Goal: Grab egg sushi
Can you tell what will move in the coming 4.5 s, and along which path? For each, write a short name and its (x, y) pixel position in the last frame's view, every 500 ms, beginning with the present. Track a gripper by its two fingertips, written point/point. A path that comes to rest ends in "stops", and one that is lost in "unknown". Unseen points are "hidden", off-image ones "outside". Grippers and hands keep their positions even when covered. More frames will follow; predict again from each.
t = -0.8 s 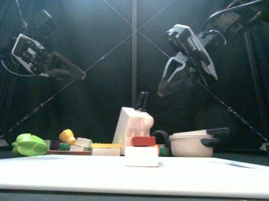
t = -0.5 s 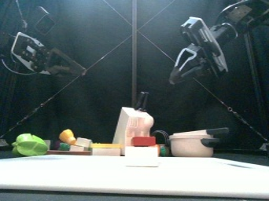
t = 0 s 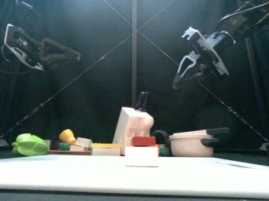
egg sushi with yellow top: (106, 150) (106, 150) (106, 150) (106, 150) (106, 150) (106, 150) (106, 150) (102, 149) (102, 136) (103, 135)
left gripper: (79, 56)/(78, 59) (93, 57)/(92, 60) (96, 82)/(95, 84) (100, 107)/(97, 109) (103, 131)/(99, 132) (103, 151)/(98, 148) (101, 154)/(97, 151) (96, 154)/(93, 152) (97, 139)/(95, 138) (98, 138)/(95, 137)
right gripper: (174, 87)/(176, 89) (170, 88)/(172, 89) (171, 96)/(173, 97) (172, 103)/(174, 105) (173, 110)/(175, 111) (174, 113)/(176, 114) stops

